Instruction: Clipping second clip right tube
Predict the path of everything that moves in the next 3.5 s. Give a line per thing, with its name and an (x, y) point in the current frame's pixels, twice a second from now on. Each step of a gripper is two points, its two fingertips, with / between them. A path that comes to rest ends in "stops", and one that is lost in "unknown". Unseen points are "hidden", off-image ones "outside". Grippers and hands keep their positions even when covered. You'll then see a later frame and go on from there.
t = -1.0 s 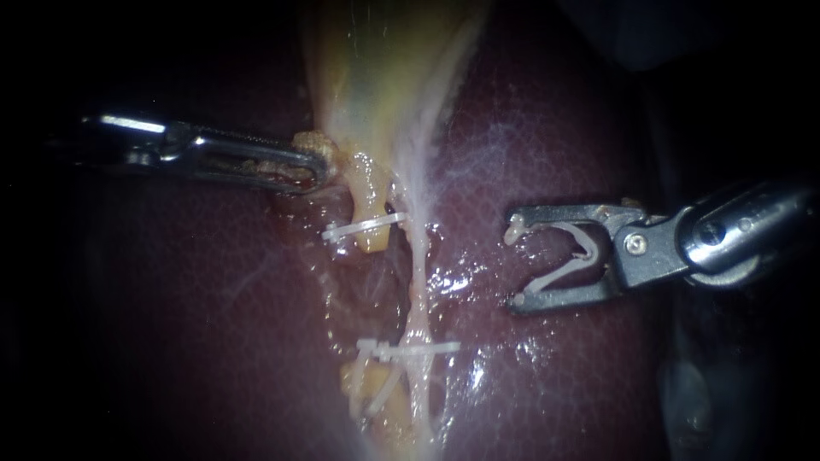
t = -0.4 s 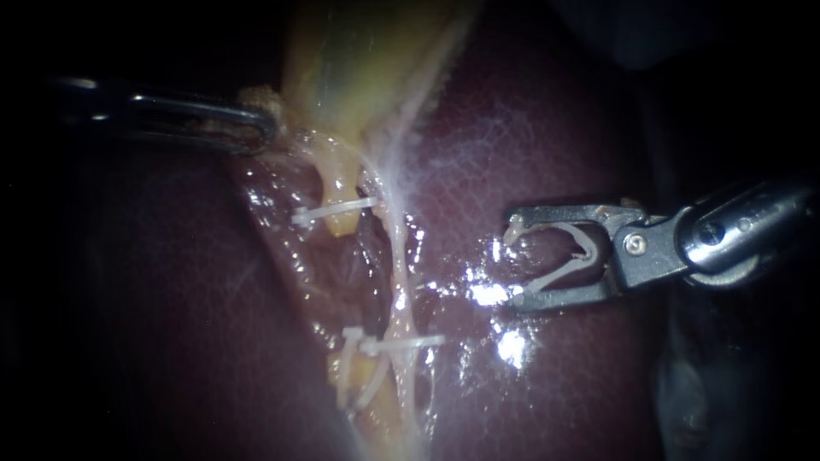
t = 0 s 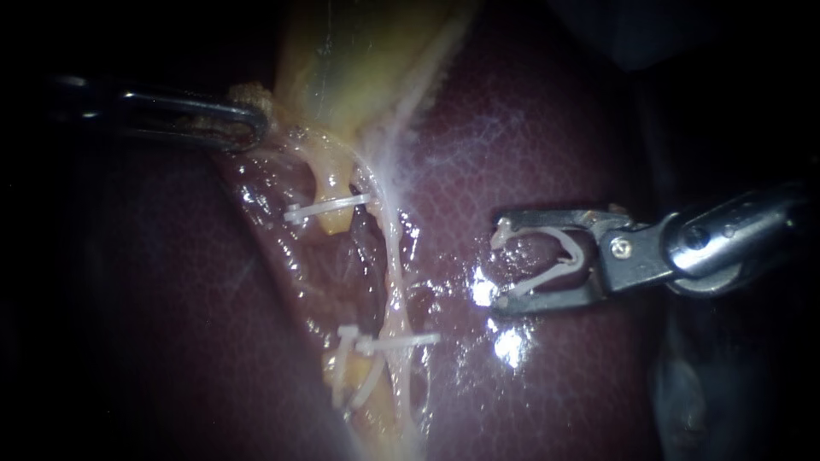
white surgical clip: (539, 262) (484, 300) (443, 315) (405, 330) (393, 344) (401, 340) (397, 327) (395, 320)
right gripper: (495, 220)/(492, 307) (447, 262)/(437, 342) (411, 280)/(392, 355) (373, 300)/(361, 367) (353, 319)/(347, 384) (353, 320)/(354, 378) (344, 324)/(346, 357) (338, 327)/(341, 344)

